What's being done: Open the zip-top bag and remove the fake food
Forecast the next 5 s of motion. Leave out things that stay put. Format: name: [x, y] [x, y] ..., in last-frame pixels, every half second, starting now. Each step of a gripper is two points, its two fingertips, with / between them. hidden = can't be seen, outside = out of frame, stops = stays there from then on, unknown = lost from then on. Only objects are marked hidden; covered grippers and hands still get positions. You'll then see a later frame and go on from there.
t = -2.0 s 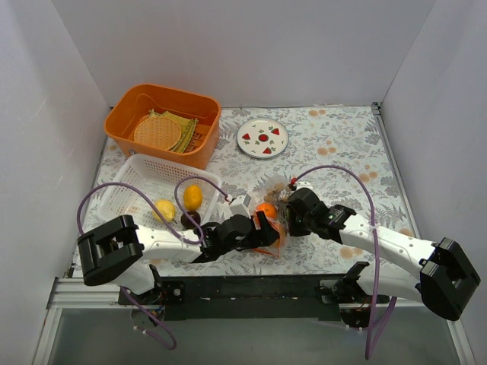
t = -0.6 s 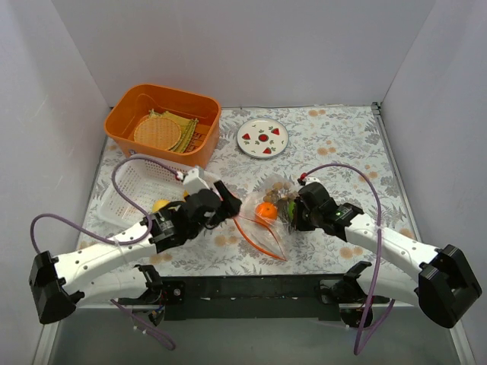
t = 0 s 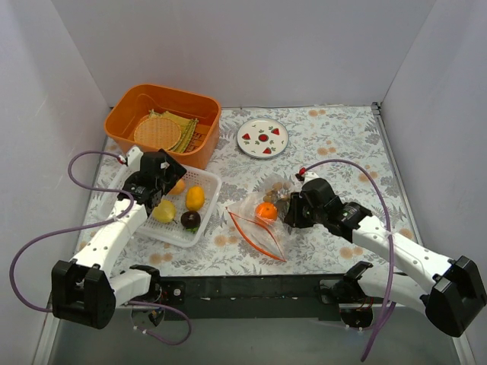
red-orange fake peach: [176, 186] [137, 195] [135, 205] [134, 213] stops
small green fake watermelon: hidden [302, 213] [301, 213] [301, 211] [300, 208] [299, 206] [298, 205] [296, 204] [294, 204] [296, 209] [297, 213]
robot's left gripper: [163, 189]/[181, 169] [206, 197]/[218, 189] [243, 240]/[252, 238] [254, 236]/[264, 234] [255, 234]/[265, 232] [256, 231]/[265, 230] [255, 228]/[268, 229] [251, 225]/[273, 227] [248, 225]/[272, 228] [256, 220]/[269, 222] [251, 220]/[274, 224]
robot's right gripper: [284, 219]/[288, 219] [274, 210]/[279, 209] [267, 208]/[276, 206] [264, 207]/[277, 204] [262, 205]/[275, 202] [261, 204]/[272, 202] [258, 206]/[271, 203] [258, 204]/[268, 202] [261, 202]/[265, 200] [268, 212]/[268, 212] [269, 211]/[270, 211]

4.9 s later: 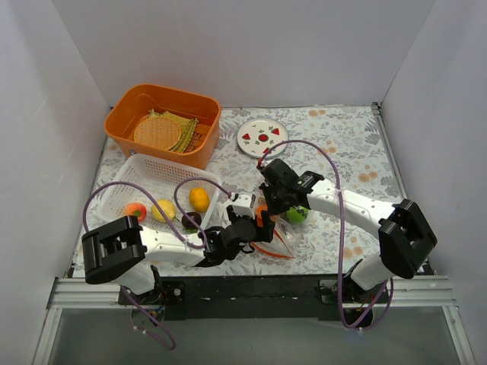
small green fake watermelon: [297, 213] [297, 213] [297, 211] [297, 209] [297, 208] [298, 208] [299, 208] [297, 211] [288, 224] [289, 228] [293, 230]
robot's left gripper: [252, 218]/[274, 222] [259, 229]/[264, 230] [253, 233]/[255, 233] [250, 227]/[253, 228] [252, 226]/[254, 226] [253, 228]/[255, 228] [255, 232]/[257, 232] [258, 232]/[260, 232] [248, 226]/[263, 228] [244, 220]/[271, 222] [253, 220]/[267, 222]
robot's right gripper: [269, 212]/[269, 212] [269, 211]/[269, 211] [263, 210]/[271, 206] [268, 239]/[280, 229] [270, 241]/[279, 233] [276, 235]/[276, 235] [271, 233]/[285, 221] [277, 221]/[277, 221] [270, 215]/[270, 215] [270, 220]/[270, 220] [274, 225]/[274, 225]

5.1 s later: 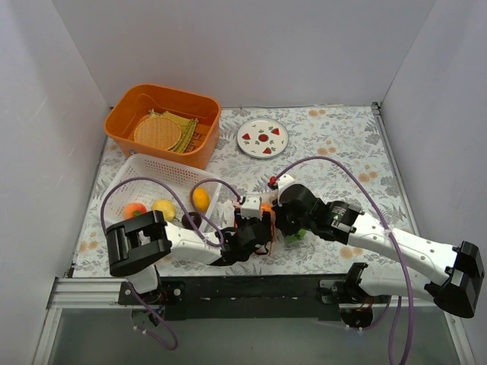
clear zip-top bag with orange seal: [271, 219] [274, 216] [275, 214] [274, 214] [273, 215] [273, 216] [273, 216] [275, 219] [275, 221] [278, 219] [282, 217]
fake orange: [263, 212] [262, 218] [260, 226] [245, 211] hidden hidden [169, 194] stops
small green fake watermelon: [294, 230] [298, 226] [299, 222] [300, 221] [300, 221] [300, 221] [300, 221] [296, 228] [296, 230] [297, 229] [300, 227]
robot's left gripper: [254, 219]/[269, 221] [252, 223]/[267, 225] [251, 234]/[266, 237] [238, 224]/[254, 224] [184, 190]/[196, 181] [172, 194]/[189, 180] [245, 224]/[253, 222] [258, 230]/[265, 228] [256, 233]/[267, 230] [265, 234]/[275, 232] [274, 232]/[285, 233]
robot's right gripper: [276, 223]/[276, 223] [283, 217]/[283, 217] [286, 212]/[286, 212] [288, 213]/[288, 213] [288, 215]/[288, 215] [286, 215]/[286, 215] [286, 214]/[286, 214] [280, 218]/[282, 217] [294, 213]/[315, 213] [296, 217]/[303, 217] [300, 214]/[300, 214]

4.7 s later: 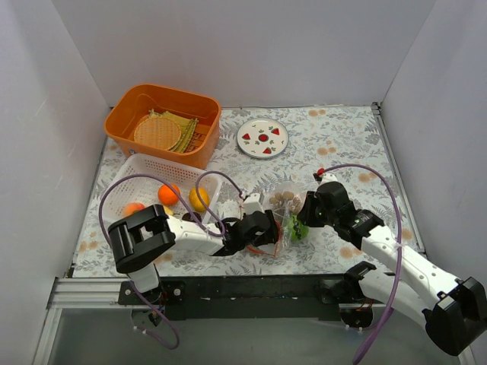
clear zip-top bag with orange seal: [279, 217] [283, 216] [287, 213] [291, 213] [293, 217] [294, 223] [294, 223] [296, 222] [297, 223] stops
bunch of small tan fake fruit: [285, 205] [291, 205] [285, 200] [280, 204] [274, 222] [275, 242] [276, 244] [279, 247] [282, 252] [285, 265] [301, 265]
small green fake watermelon: [298, 228] [302, 226] [305, 219] [309, 218] [311, 217] [300, 211] [293, 210] [290, 212] [292, 213] [288, 212] [294, 206]
robot's left gripper: [270, 233]/[280, 232] [280, 232]/[284, 233] [276, 229]/[278, 229] [276, 224]/[279, 223] [265, 244]/[267, 244] [262, 264]/[264, 264] [260, 262]/[262, 263] [260, 263]/[263, 264] [265, 272]/[268, 273] [264, 284]/[266, 285] [278, 283]/[279, 284]
robot's right gripper: [298, 216]/[300, 216] [302, 213]/[302, 213] [313, 208]/[313, 208] [319, 207]/[319, 207] [320, 206]/[320, 206] [316, 200]/[316, 200] [309, 195]/[309, 195] [315, 196]/[315, 196] [317, 197]/[317, 197] [317, 198]/[317, 198] [313, 196]/[313, 196]

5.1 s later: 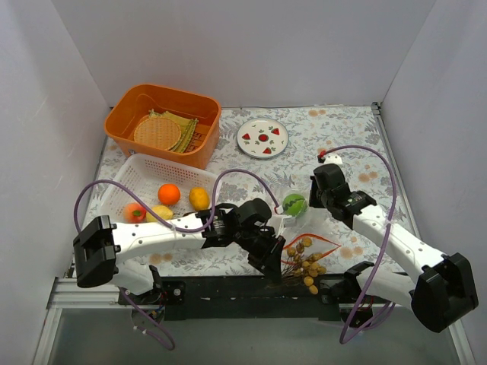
clear zip-top bag with orange seal: [301, 224] [296, 224] [292, 224] [291, 225] [290, 225] [290, 225] [290, 225] [290, 225] [288, 226] [280, 220] [284, 217]
fake orange: [169, 194] [169, 194] hidden hidden [170, 194] [175, 198] [177, 205] stops
bunch of small tan fake fruit: [304, 265] [292, 239] [211, 174] [174, 175] [155, 172] hidden [148, 189] stops
robot's left gripper: [279, 283]/[281, 284] [274, 260]/[275, 261] [214, 196]/[216, 195] [181, 193]/[183, 191] [163, 184]/[165, 182] [159, 191]/[173, 173] [244, 231]/[249, 230] [280, 261]/[283, 261] [273, 248]/[276, 247] [258, 234]/[269, 231] [263, 233]/[274, 230]
robot's right gripper: [313, 196]/[313, 196] [313, 199]/[313, 199] [313, 200]/[313, 200] [312, 200]/[312, 200] [311, 201]/[311, 201] [311, 201]/[311, 201] [311, 201]/[311, 201] [312, 203]/[312, 203] [310, 209]/[310, 209] [298, 219]/[313, 219] [298, 201]/[320, 200]

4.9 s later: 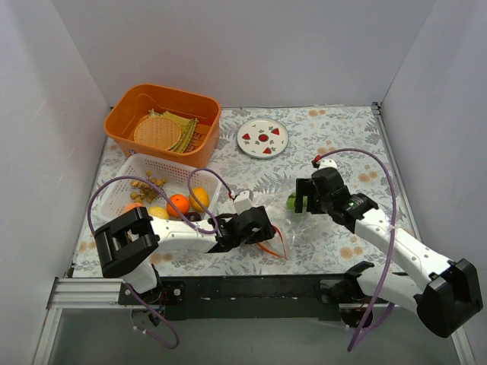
clear zip-top bag with orange seal: [283, 217] [286, 215] [291, 209] [292, 213] [290, 220] [289, 221] [288, 221] [288, 221] [285, 221] [285, 221] [289, 222]
small green fake watermelon: [298, 202] [298, 194] [291, 211] [290, 220] [289, 223] [290, 224] [293, 225] [293, 226] [292, 228] stops
robot's left gripper: [261, 233]/[274, 230] [264, 232]/[274, 229] [264, 234]/[265, 234] [267, 231]/[270, 230] [268, 230]/[271, 230] [270, 231]/[273, 230] [271, 235]/[276, 234] [272, 237]/[282, 236] [274, 239]/[286, 241] [279, 234]/[295, 236] [273, 238]/[284, 240]
robot's right gripper: [296, 203]/[318, 202] [307, 197]/[307, 197] [305, 190]/[305, 190] [304, 196]/[305, 196] [300, 198]/[316, 196] [291, 206]/[306, 204] [300, 208]/[302, 208] [301, 212]/[301, 212] [299, 214]/[299, 214] [298, 215]/[298, 215] [292, 210]/[305, 210]

